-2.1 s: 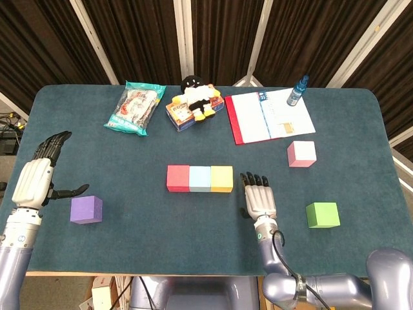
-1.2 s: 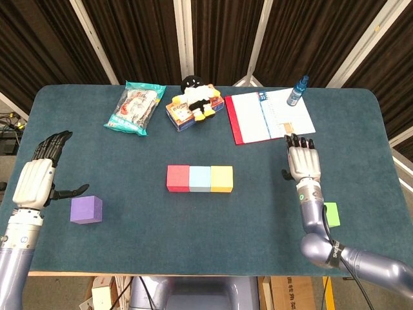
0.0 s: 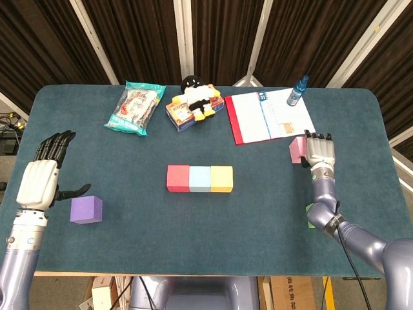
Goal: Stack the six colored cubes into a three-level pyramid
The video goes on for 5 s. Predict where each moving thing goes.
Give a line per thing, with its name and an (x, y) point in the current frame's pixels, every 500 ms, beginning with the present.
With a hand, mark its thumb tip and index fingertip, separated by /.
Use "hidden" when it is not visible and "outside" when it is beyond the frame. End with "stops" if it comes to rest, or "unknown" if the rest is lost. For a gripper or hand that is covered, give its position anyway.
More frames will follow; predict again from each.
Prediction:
pink cube: (304, 150) (299, 148) (286, 150) (259, 168) (239, 175) (232, 174) (234, 171) (233, 170) (231, 171) (228, 173) (226, 173)
right hand: (302, 157)/(306, 130) (299, 156)/(301, 127) (288, 160)/(289, 127) (264, 180)/(260, 144) (241, 187)/(238, 151) (232, 187)/(231, 151) (232, 183)/(234, 148) (230, 181)/(236, 146) (227, 182)/(235, 148) (224, 183)/(232, 150) (222, 184)/(230, 151)

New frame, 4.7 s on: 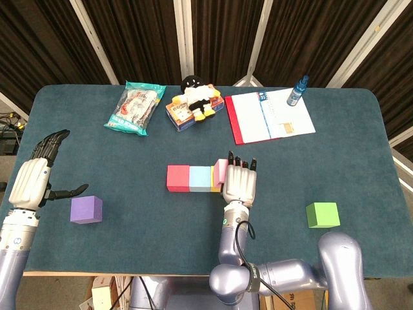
pink cube: (226, 174) (225, 173) (224, 172) (224, 174) (221, 174) (220, 172) (216, 173) (214, 172) stops
left hand: (88, 185)/(70, 131) (87, 184)/(68, 130) (84, 181)/(63, 127) stops
right hand: (223, 184)/(230, 151) (221, 183)/(229, 150) (219, 183)/(228, 150) (219, 184)/(227, 151) (215, 184)/(222, 151) (213, 183)/(220, 148) (210, 184)/(216, 149) (208, 183)/(214, 149) stops

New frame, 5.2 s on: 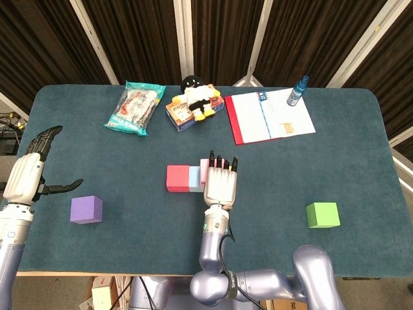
right hand: (206, 184)/(212, 150) (206, 184)/(212, 151) (206, 185)/(211, 151) (206, 185)/(211, 151) (204, 185)/(209, 152) (202, 186)/(208, 153) (201, 187)/(207, 153) (201, 187)/(206, 153) (200, 187)/(204, 154) (205, 186)/(208, 152) (222, 183)/(226, 149)

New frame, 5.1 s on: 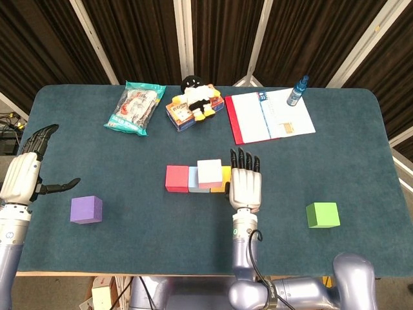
right hand: (227, 182)/(232, 149) (241, 192)/(244, 161) (250, 198)/(254, 167) (253, 203)/(256, 174) (250, 207)/(252, 178) (248, 206)/(250, 177) (242, 206)/(243, 177) (238, 206)/(239, 178) (234, 206)/(235, 177) stops

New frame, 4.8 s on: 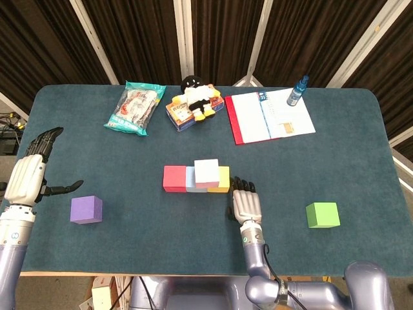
purple cube: (86, 209) (86, 209) (86, 209) (86, 209) (86, 209) (86, 209) (86, 209) (86, 209) (86, 210) (90, 208) (113, 193)
left hand: (83, 181)/(63, 128) (84, 181)/(64, 129) (84, 183)/(65, 130) (90, 189)/(77, 138) (82, 210)/(75, 160) (73, 224)/(70, 176) (77, 226)/(75, 181) (79, 225)/(78, 181) (81, 223)/(81, 181) (86, 220)/(87, 177) (109, 205)/(112, 160)
right hand: (228, 207)/(231, 178) (236, 202)/(237, 173) (259, 198)/(263, 163) (307, 189)/(318, 152) (313, 185)/(327, 148) (311, 185)/(326, 148) stops

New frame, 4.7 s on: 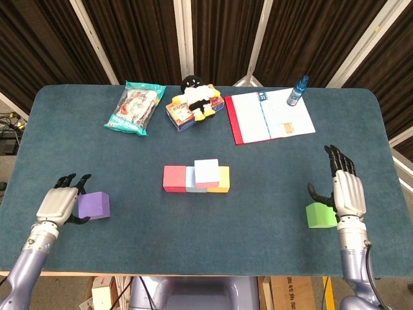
purple cube: (94, 206) (127, 184) (156, 166) (168, 167) (172, 171) (176, 171) (180, 171) stops
left hand: (90, 218)/(91, 175) (122, 196)/(125, 151) (150, 178)/(157, 131) (164, 177)/(172, 133) (169, 181)/(178, 138) (173, 181)/(182, 138) (178, 180)/(186, 138) stops

